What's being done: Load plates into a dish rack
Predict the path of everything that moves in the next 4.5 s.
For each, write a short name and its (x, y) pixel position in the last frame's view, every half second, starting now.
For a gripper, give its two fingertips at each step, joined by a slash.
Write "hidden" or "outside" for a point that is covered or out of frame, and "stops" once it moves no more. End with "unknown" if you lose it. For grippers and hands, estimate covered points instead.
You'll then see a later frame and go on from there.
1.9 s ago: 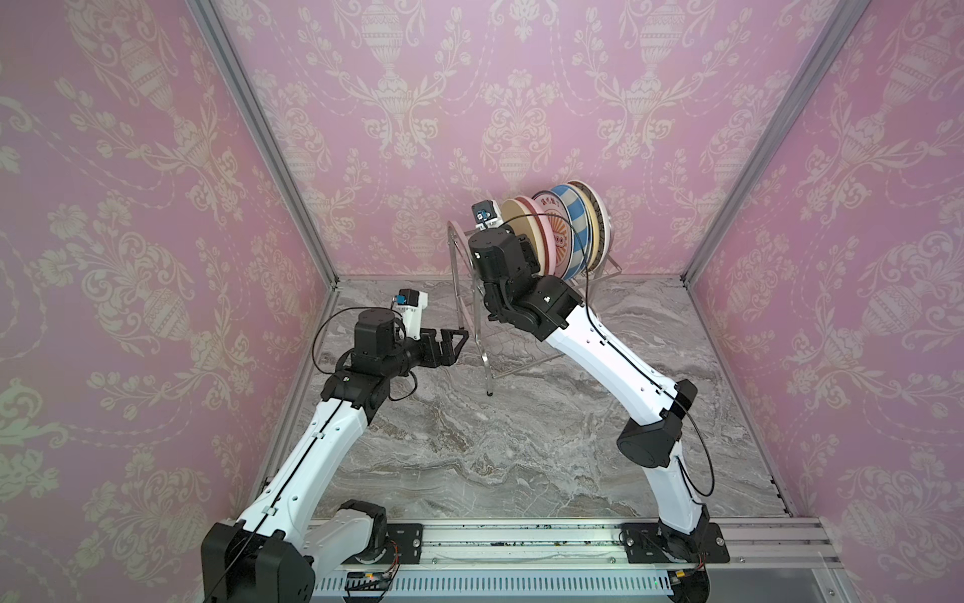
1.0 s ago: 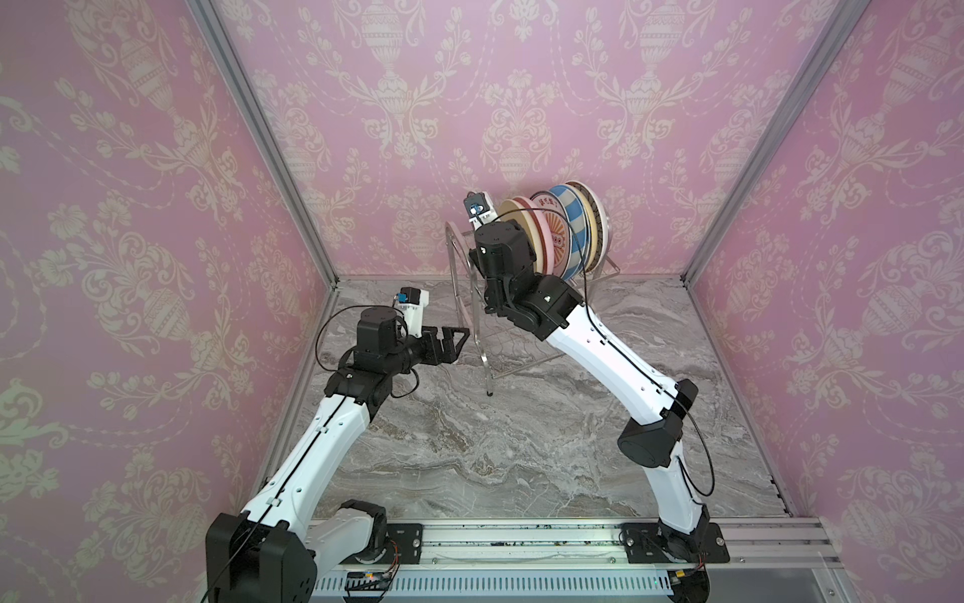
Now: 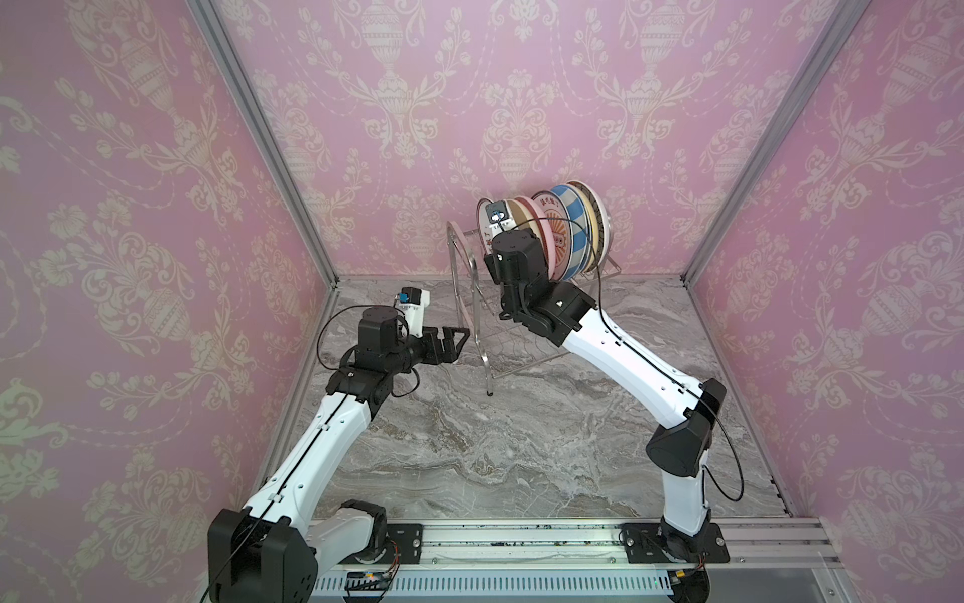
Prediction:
robot's left gripper: (437, 331)/(469, 332) (437, 330)/(469, 331) (437, 330)/(469, 331) (434, 327)/(466, 328) (428, 325)/(462, 327) (425, 326)/(460, 328) (402, 328)/(439, 326) (347, 395)/(386, 382) (358, 379)/(394, 370) (364, 366)/(401, 360)
robot's right gripper: (515, 234)/(517, 233) (515, 235)/(524, 232) (512, 224)/(532, 217) (507, 224)/(532, 214) (532, 216)/(562, 208) (528, 240)/(549, 235) (551, 289)/(572, 284) (646, 376)/(683, 382) (620, 363)/(657, 366) (613, 357)/(650, 358)

